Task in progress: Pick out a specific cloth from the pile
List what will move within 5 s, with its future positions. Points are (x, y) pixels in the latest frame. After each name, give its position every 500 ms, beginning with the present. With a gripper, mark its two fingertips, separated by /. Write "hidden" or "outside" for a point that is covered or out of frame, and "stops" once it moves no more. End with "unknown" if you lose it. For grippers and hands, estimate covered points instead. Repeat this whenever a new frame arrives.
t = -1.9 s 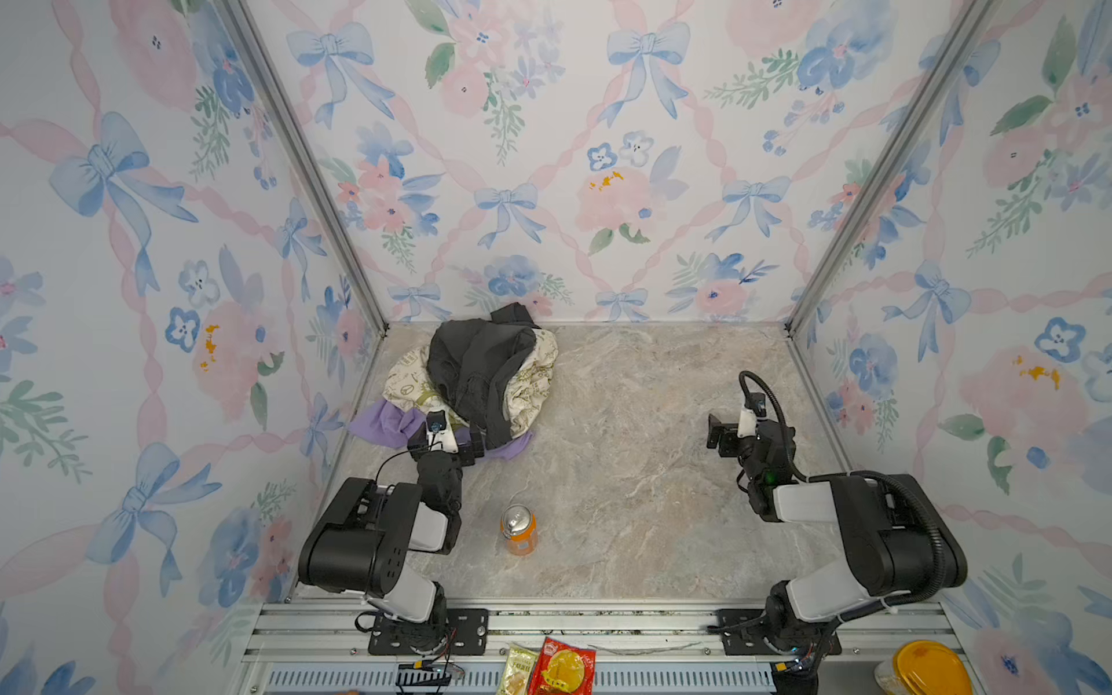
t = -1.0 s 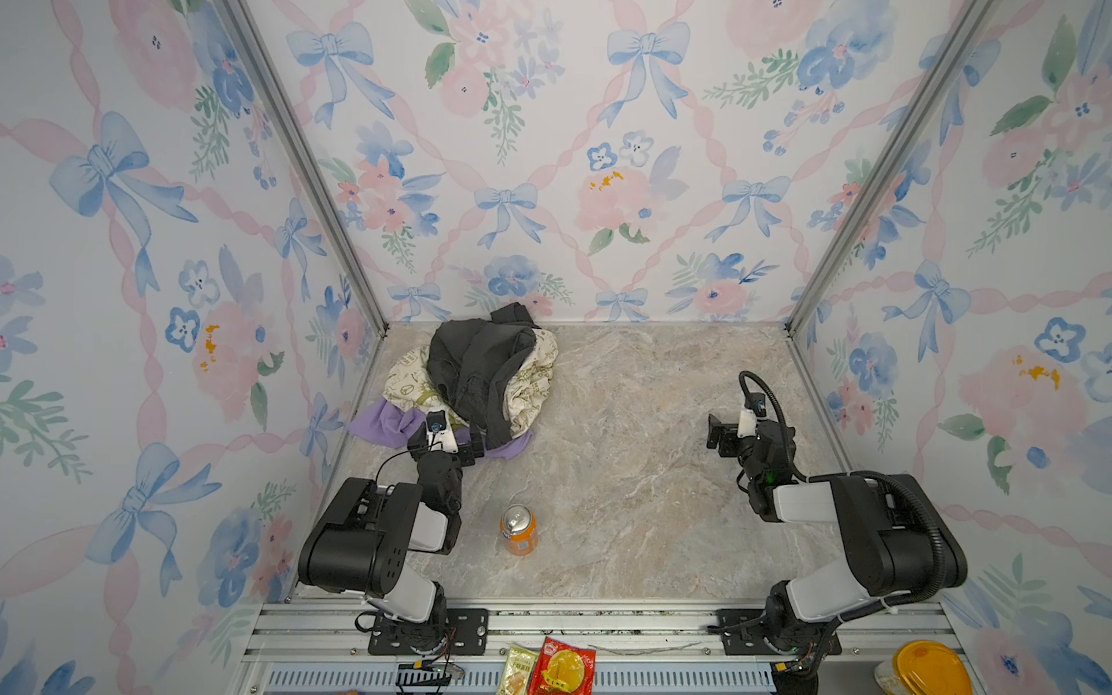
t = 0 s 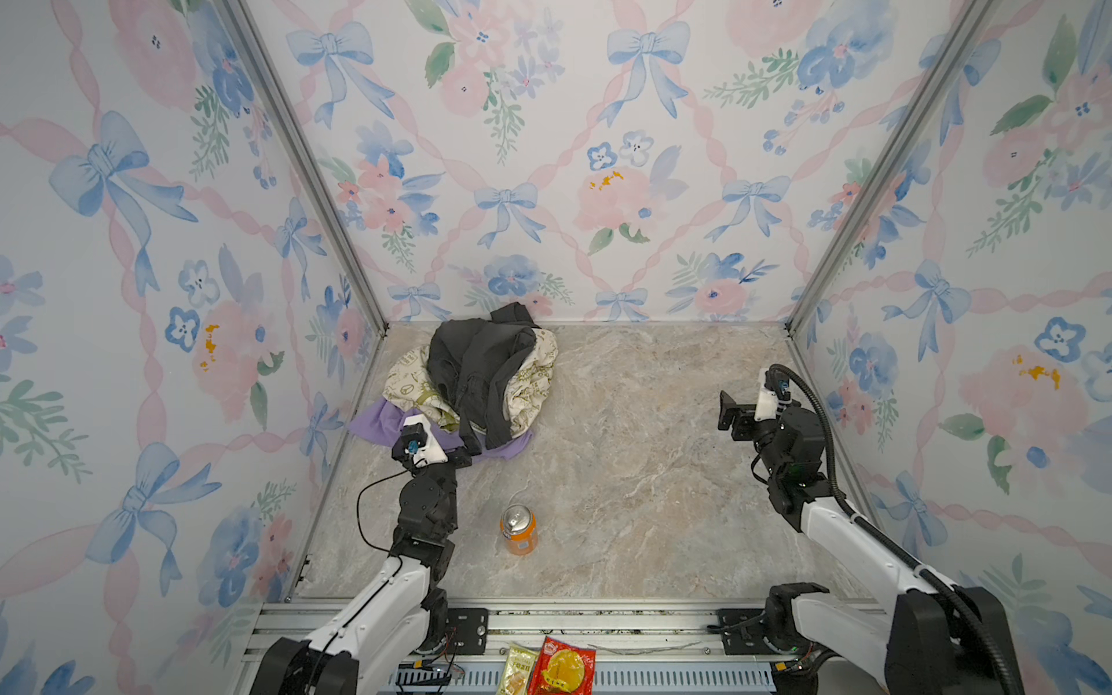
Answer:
purple cloth: (434, 422) (434, 422) (434, 422) (434, 422) (434, 422) (432, 422) (421, 413) (417, 376) (435, 350) (503, 355) (522, 392)
left gripper: (405, 436)/(471, 427) (418, 438)/(463, 429) (424, 448)/(459, 443) (429, 453)/(459, 451) (437, 443)/(453, 442) (438, 425)/(447, 425) (424, 370)/(432, 371) (401, 308)/(410, 308) (442, 240)/(450, 240) (549, 232)/(558, 232) (642, 340)/(651, 343)
right gripper: (721, 391)/(777, 391) (653, 409)/(700, 406) (614, 437)/(656, 425) (606, 443)/(648, 429) (607, 443)/(649, 429) (608, 443)/(650, 429) (608, 443)/(650, 429) (608, 443)/(650, 429) (611, 438)/(654, 427) (628, 423)/(673, 417) (667, 406)/(714, 406)

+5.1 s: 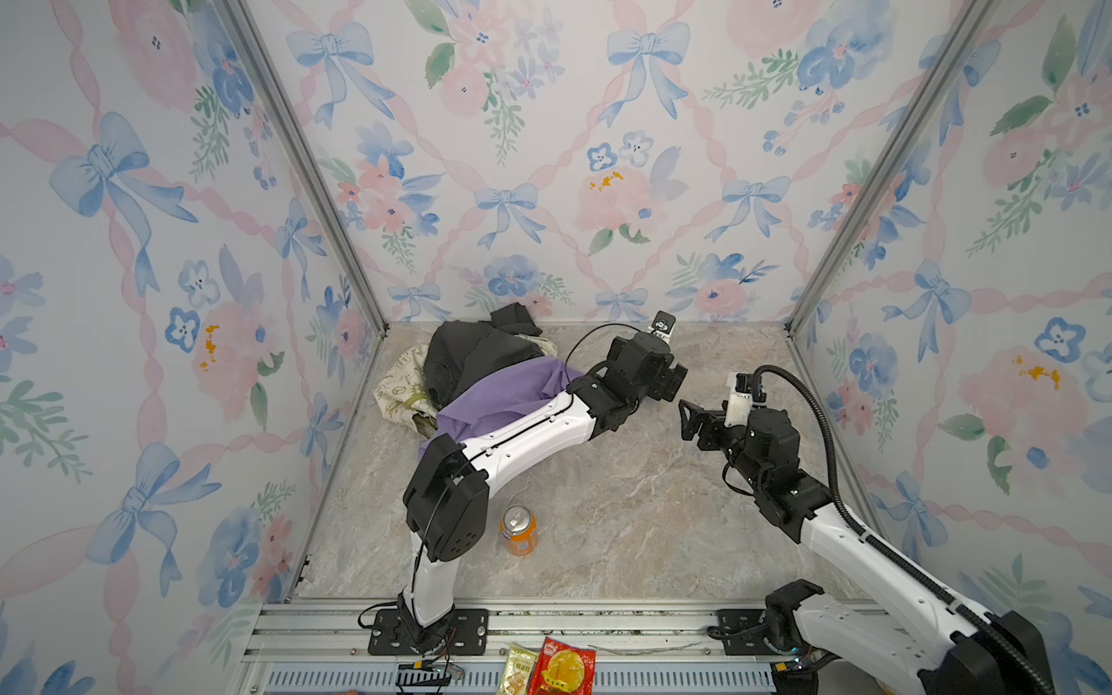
purple cloth: (521, 403) (542, 410) (542, 408) (542, 408) (542, 408) (546, 400) (612, 393) (692, 404) (683, 412) stops
left gripper: (664, 377)/(672, 382) (520, 354)/(562, 352) (446, 399)/(475, 393) (442, 407)/(467, 402) (453, 388)/(462, 388) (517, 310)/(526, 312) (637, 284)/(646, 286) (720, 328)/(730, 331) (636, 370)/(665, 373) (538, 406)/(583, 405) (502, 426)/(550, 429)
right gripper: (679, 401)/(726, 403) (659, 405)/(702, 400) (620, 434)/(657, 410) (619, 436)/(653, 410) (619, 436)/(654, 408) (633, 423)/(673, 405) (681, 404)/(728, 406) (730, 401)/(777, 415) (722, 396)/(765, 407) (692, 385)/(728, 390) (678, 401)/(694, 405)

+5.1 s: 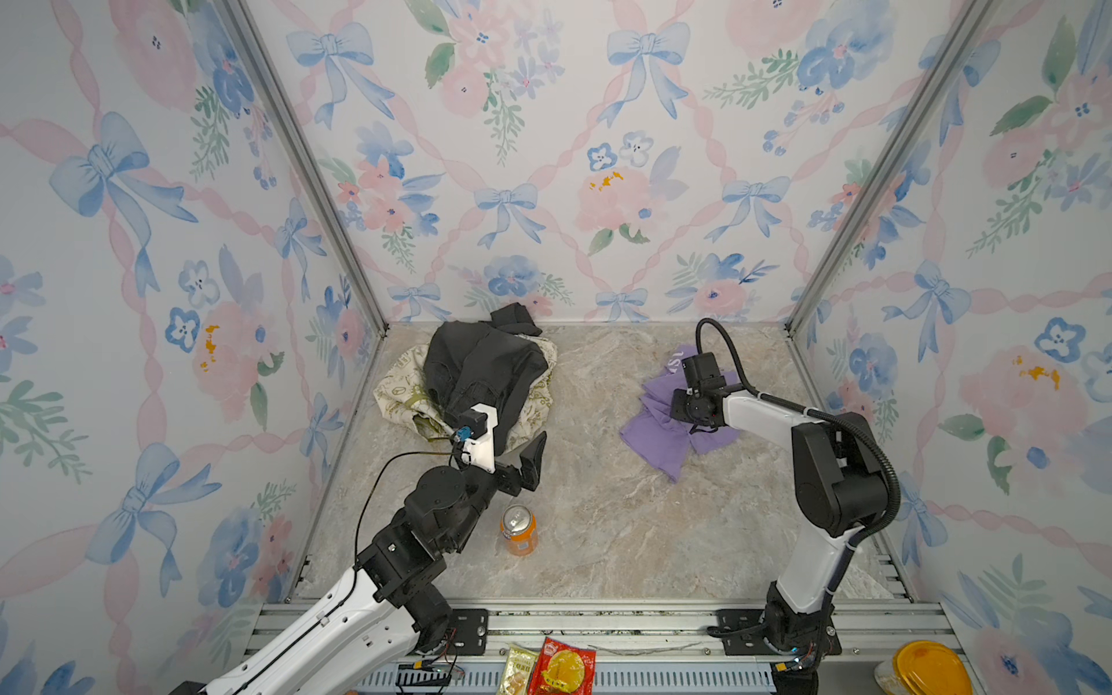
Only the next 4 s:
purple cloth: (683, 414) (684, 374) (714, 390) (730, 398) stops
left gripper: (497, 429)/(546, 433) (502, 437)/(550, 441) (497, 438)/(546, 441) (473, 435)/(525, 435) (424, 434)/(484, 430) (400, 438)/(456, 432) (412, 439)/(473, 436) (419, 437)/(481, 437) (417, 431)/(478, 431)
right gripper: (676, 403)/(690, 407) (713, 325)/(722, 328) (744, 356)/(771, 362) (767, 372)/(810, 382) (750, 394)/(799, 400) (727, 419)/(780, 421) (710, 422)/(768, 422) stops

